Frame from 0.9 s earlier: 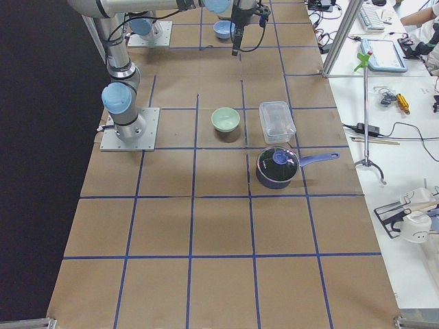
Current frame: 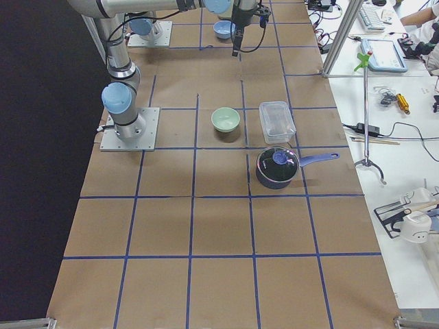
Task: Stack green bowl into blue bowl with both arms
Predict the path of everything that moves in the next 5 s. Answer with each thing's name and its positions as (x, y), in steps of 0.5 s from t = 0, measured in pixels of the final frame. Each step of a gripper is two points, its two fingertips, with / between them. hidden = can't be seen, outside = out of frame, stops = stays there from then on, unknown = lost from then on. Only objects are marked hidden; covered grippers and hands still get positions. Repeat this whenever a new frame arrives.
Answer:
green bowl: (225, 120) (225, 120) (225, 120) (225, 120) (225, 120) (225, 120) (225, 120) (226, 120) (229, 118) (233, 103) (236, 89)
blue bowl: (224, 29) (224, 29) (224, 29) (224, 29) (225, 29) (227, 29) (233, 30) (243, 45) (241, 62) (240, 65) (239, 68)
robot's left gripper: outside outside (227, 8)/(227, 16) (227, 24)/(227, 32) (225, 31)/(226, 36) (227, 32)/(227, 32) (234, 33)/(234, 33) (242, 51)/(242, 52) (236, 68)/(236, 69) (235, 70)/(233, 73) (239, 51)/(234, 61)
robot's right gripper: (236, 43)/(234, 56) (238, 50)/(237, 65) (235, 78)/(236, 95) (231, 99)/(232, 115) (226, 113)/(227, 129) (222, 123)/(223, 139) (223, 126)/(224, 140) (226, 132)/(226, 134) (231, 126)/(231, 127) (236, 108)/(236, 109) (238, 96)/(238, 97)

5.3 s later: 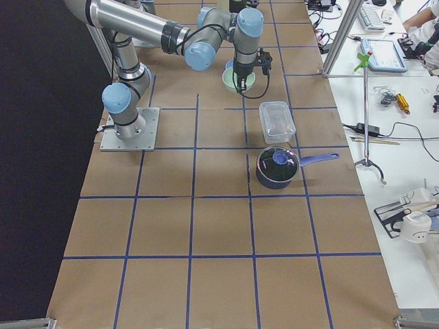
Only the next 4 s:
green bowl: (239, 80) (242, 60) (243, 55) (242, 59) (241, 62) (240, 65) (238, 67) stops
robot's left gripper: (236, 24)/(233, 34) outside/(225, 0) outside outside outside stops
robot's right gripper: (240, 90)/(240, 91) (241, 69)/(241, 69) (240, 54)/(239, 54) (240, 63)/(240, 64) (237, 71)/(237, 71) (239, 68)/(238, 73) (249, 52)/(246, 65) (240, 46)/(238, 59) (231, 45)/(229, 58)

